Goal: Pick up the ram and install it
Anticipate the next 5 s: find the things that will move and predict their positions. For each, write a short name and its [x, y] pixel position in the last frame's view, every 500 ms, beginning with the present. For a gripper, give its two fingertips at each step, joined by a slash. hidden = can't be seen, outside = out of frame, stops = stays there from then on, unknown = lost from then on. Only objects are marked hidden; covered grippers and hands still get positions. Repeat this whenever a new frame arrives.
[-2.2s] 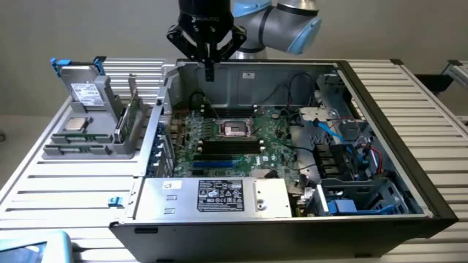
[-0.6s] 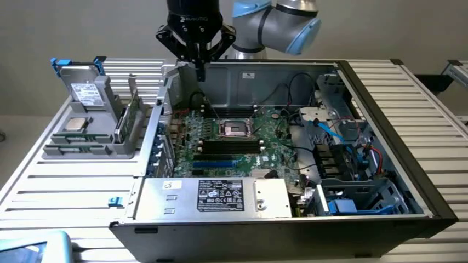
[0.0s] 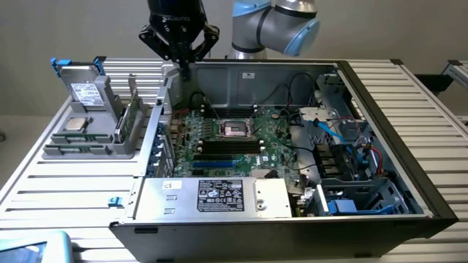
gripper: [188, 78]/[187, 78] [176, 78]/[176, 78] [164, 78]/[164, 78] [152, 78]/[152, 78] [140, 78]/[140, 78] [129, 78]/[129, 78] [118, 78]/[117, 78] [107, 79]/[106, 79] [95, 79]/[94, 79] [82, 79]/[82, 79] [71, 79]/[70, 79]

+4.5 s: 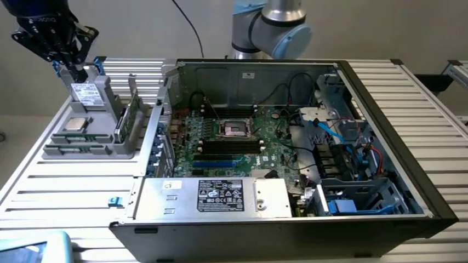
gripper: [82, 79]/[82, 79] [71, 79]/[70, 79] [59, 79]/[58, 79] [51, 78]/[50, 78] [46, 76]/[45, 76] [40, 76]/[40, 76] stops

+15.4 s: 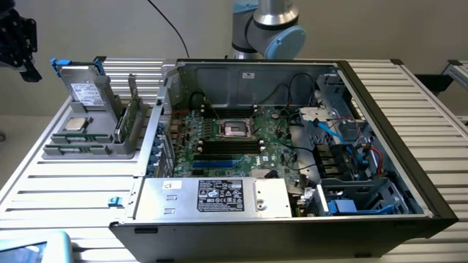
gripper: [34, 80]/[34, 80] [36, 78]/[32, 82] [39, 75]/[29, 85] [43, 78]/[31, 89] [48, 84]/[36, 96] [52, 89]/[41, 101] [56, 92]/[46, 104] [59, 96]/[48, 108] [62, 99]/[51, 111] [65, 103]/[55, 115] [67, 106]/[58, 118]

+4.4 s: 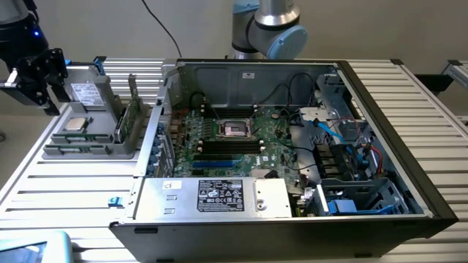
gripper: [65, 102]/[55, 114] [67, 105]/[57, 117] [69, 109]/[59, 121] [70, 112]/[61, 124] [73, 115]/[64, 127] [76, 118]/[67, 130] [78, 121]/[69, 133] [79, 124]/[71, 136] [80, 128]/[72, 140] [82, 131]/[74, 144] [83, 134]/[75, 147]

